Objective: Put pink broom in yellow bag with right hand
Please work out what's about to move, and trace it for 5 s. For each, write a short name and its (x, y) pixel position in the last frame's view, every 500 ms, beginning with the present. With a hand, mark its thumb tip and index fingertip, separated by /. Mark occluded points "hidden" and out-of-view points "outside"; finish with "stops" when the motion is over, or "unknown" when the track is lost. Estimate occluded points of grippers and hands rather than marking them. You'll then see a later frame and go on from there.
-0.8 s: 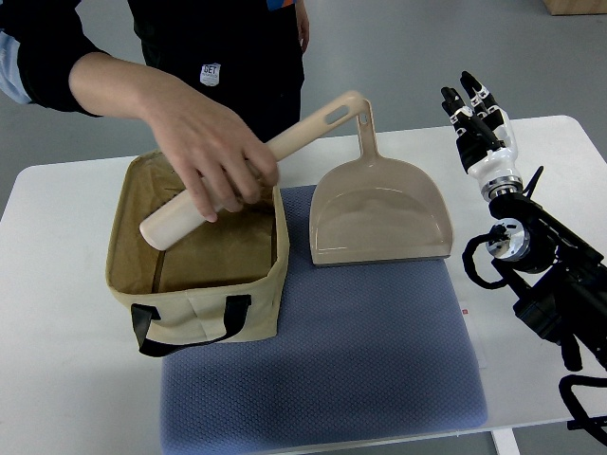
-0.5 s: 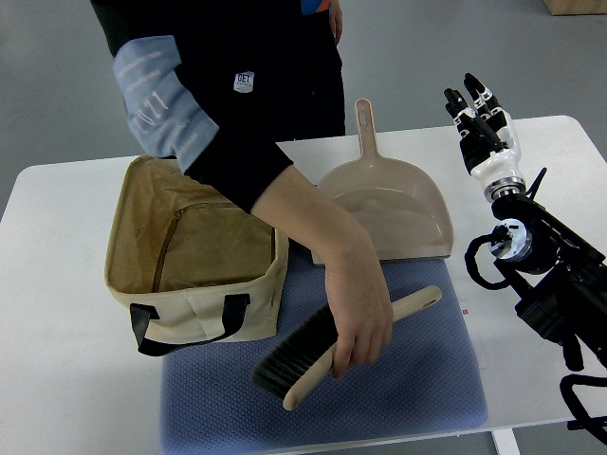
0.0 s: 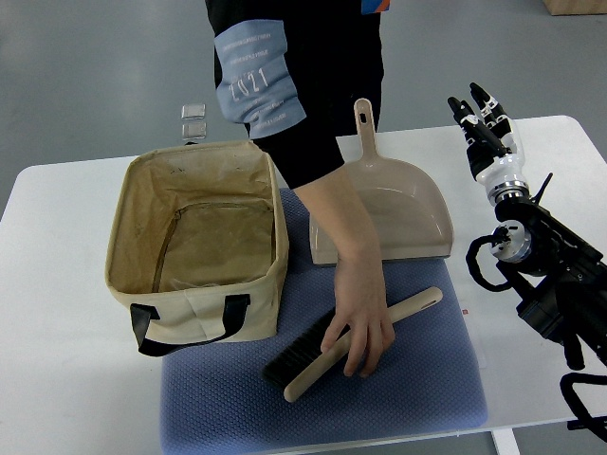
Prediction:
white and black robot hand: (459, 119)/(451, 99) (459, 119)/(451, 98) (459, 119)/(450, 97) (459, 118)/(450, 97) (460, 113)/(449, 92) (462, 90)/(448, 71) (461, 44)/(464, 28) (439, 74)/(428, 42) (429, 185)/(390, 153) (443, 285)/(400, 262) (431, 309)/(389, 287)
human hand on the left: (380, 329)/(389, 346) (259, 66)/(261, 83) outside outside outside outside outside outside outside outside outside
human hand on the right: outside (424, 96)/(430, 103) (315, 94)/(315, 100) (206, 92)/(200, 96) (117, 91)/(108, 95) outside outside outside outside outside outside

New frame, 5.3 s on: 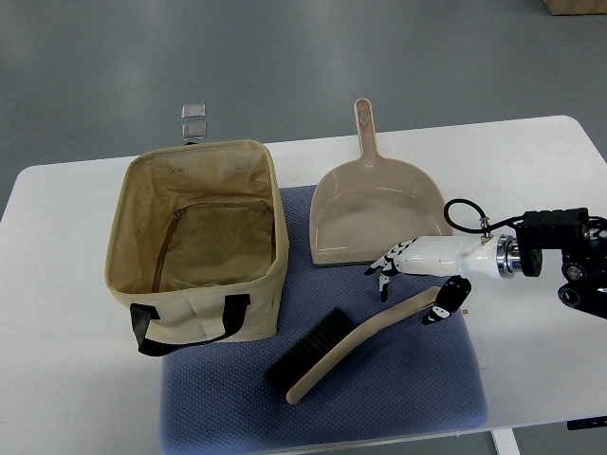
pink hand broom with black bristles: (349, 345) (347, 345) (346, 344) (344, 326) (364, 288) (391, 203) (363, 124) (293, 146) (224, 217) (214, 217) (211, 217)
white and black robot hand: (424, 322)/(383, 300) (410, 320)/(379, 303) (396, 318)/(375, 306) (391, 290)/(372, 282) (413, 252)/(395, 244) (447, 173)/(429, 163) (423, 92)/(404, 81) (348, 107)/(328, 97) (269, 173)/(247, 166) (277, 140)/(251, 110) (340, 87)/(329, 43)

